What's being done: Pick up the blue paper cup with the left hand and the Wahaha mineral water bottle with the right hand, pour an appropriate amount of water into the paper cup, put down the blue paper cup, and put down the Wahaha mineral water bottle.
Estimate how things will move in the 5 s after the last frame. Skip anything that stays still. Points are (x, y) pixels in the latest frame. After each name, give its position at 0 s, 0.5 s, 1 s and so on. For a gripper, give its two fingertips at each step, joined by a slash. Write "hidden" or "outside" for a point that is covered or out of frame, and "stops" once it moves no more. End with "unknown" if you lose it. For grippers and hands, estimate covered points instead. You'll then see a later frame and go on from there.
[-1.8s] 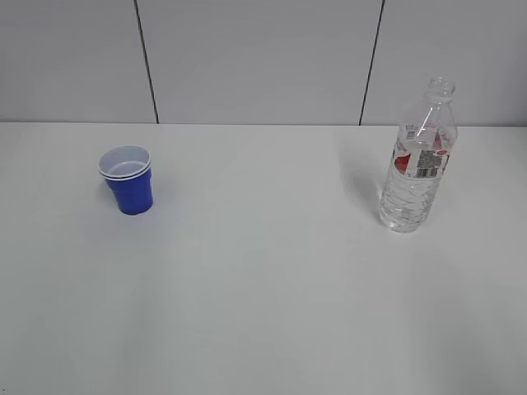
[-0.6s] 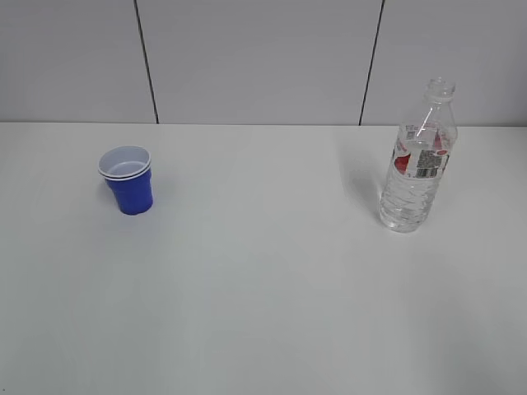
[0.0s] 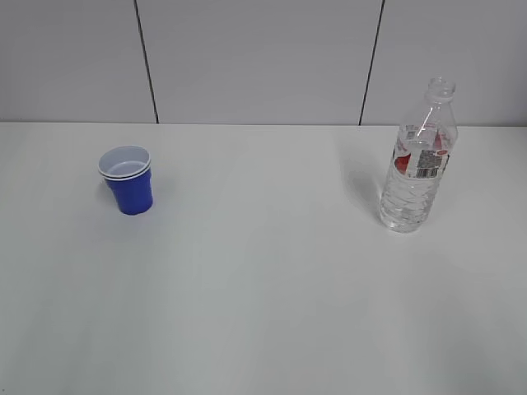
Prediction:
robot's left gripper: outside outside outside outside/(8, 4) (15, 57)/(60, 64) (27, 148)/(69, 154) (58, 197)/(95, 205) (64, 210)/(108, 220) (89, 204)/(128, 216) (107, 208)/(142, 219) (110, 203)/(145, 212)

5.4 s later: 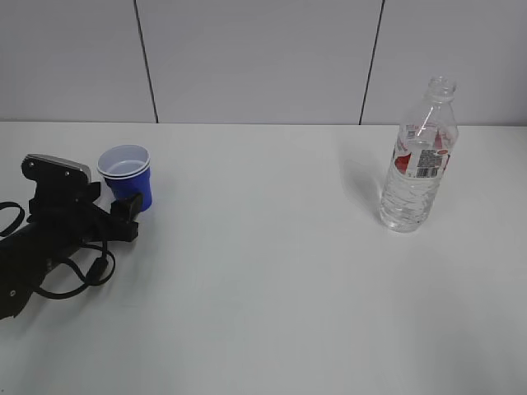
blue paper cup: (128, 179) (128, 178) (128, 177) (128, 177) (128, 177) (128, 177) (130, 176) (129, 173) (124, 164) (120, 154) (111, 139)
robot's left gripper: (111, 199)/(146, 208) (116, 194)/(151, 202) (120, 194)/(154, 201) (126, 195)/(159, 202) (127, 192)/(160, 199) (128, 190)/(161, 197) (133, 190)/(159, 196) (134, 183)/(160, 189) (135, 141)/(160, 152) (137, 161)/(160, 176) (129, 145)/(153, 159)

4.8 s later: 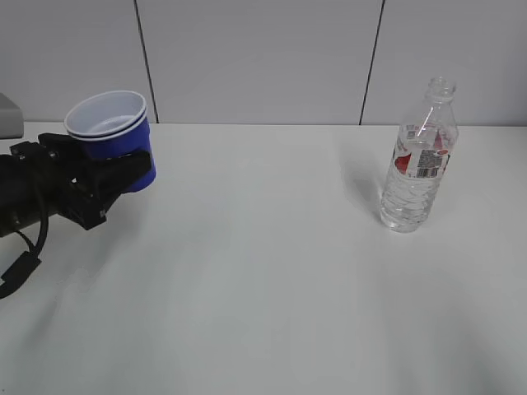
blue paper cup: (111, 141) (110, 138) (110, 137) (110, 137) (110, 137) (110, 137) (110, 137) (110, 137) (108, 136) (106, 133) (103, 131)
robot's left gripper: (130, 147)/(154, 161) (129, 145)/(153, 159) (129, 146)/(153, 159) (129, 146)/(153, 159) (129, 146)/(153, 159) (129, 146)/(153, 159) (129, 146)/(153, 159) (129, 146)/(153, 159) (128, 145)/(152, 158) (128, 145)/(152, 158) (122, 140)/(147, 152)
robot's right gripper: outside outside outside (523, 72)/outside (492, 68)/outside (452, 116)/(510, 102) (416, 173)/(466, 160) (409, 177)/(463, 162) (400, 195)/(454, 182) (403, 177)/(458, 160) (407, 172)/(454, 160)

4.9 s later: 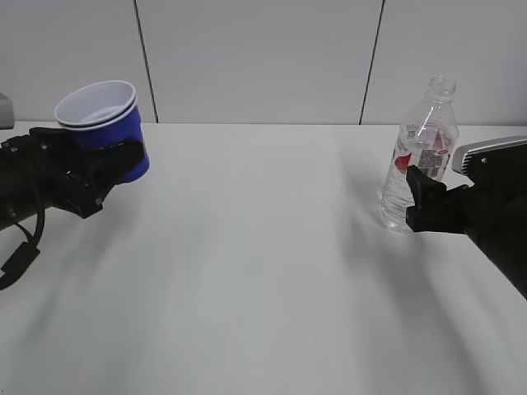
blue paper cup: (104, 131) (101, 129) (101, 129) (101, 129) (100, 129) (100, 129) (100, 129) (100, 129) (100, 129) (100, 127) (132, 135)
clear plastic water bottle: (419, 160) (419, 160) (419, 160) (420, 159) (421, 158) (421, 158) (420, 158) (421, 158) (422, 157) (423, 157) (444, 111)
robot's left gripper: (122, 141)/(147, 153) (120, 139)/(145, 151) (120, 139)/(145, 151) (120, 139)/(145, 150) (120, 139)/(145, 150) (120, 139)/(145, 150) (120, 139)/(145, 150) (120, 139)/(145, 150) (120, 139)/(145, 150) (119, 139)/(144, 150) (140, 140)/(163, 150)
robot's right gripper: (411, 172)/(459, 159) (400, 158)/(453, 148) (397, 178)/(447, 168) (391, 171)/(441, 163) (393, 164)/(442, 157) (392, 161)/(442, 153) (384, 165)/(432, 157) (390, 164)/(430, 156) (392, 163)/(429, 157) (392, 163)/(428, 157) (410, 113)/(450, 110)

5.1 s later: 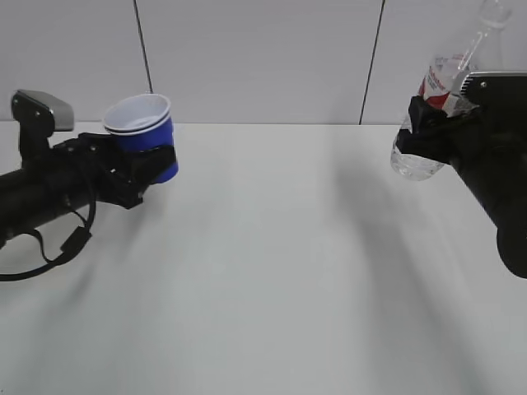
blue paper cup: (142, 138) (205, 149) (267, 160) (283, 168) (284, 174) (284, 179) (285, 179) (286, 181) (288, 186) stops
clear plastic water bottle: (451, 95) (446, 78) (442, 60) (427, 65) (408, 77) (392, 87) (383, 90) (377, 93) (374, 96) stops
robot's left gripper: (156, 149)/(179, 159) (253, 173)/(271, 192) (290, 172)/(308, 193) (290, 186)/(308, 205) (293, 188)/(311, 208) (294, 188)/(312, 209) (294, 188)/(311, 208) (294, 189)/(312, 209) (297, 194)/(314, 216) stops
robot's right gripper: (415, 101)/(456, 97) (422, 88)/(466, 74) (409, 73)/(451, 45) (391, 69)/(424, 32) (380, 97)/(404, 61) (379, 99)/(398, 61) (374, 100)/(389, 62) (374, 100)/(386, 62) (373, 100)/(382, 63) stops

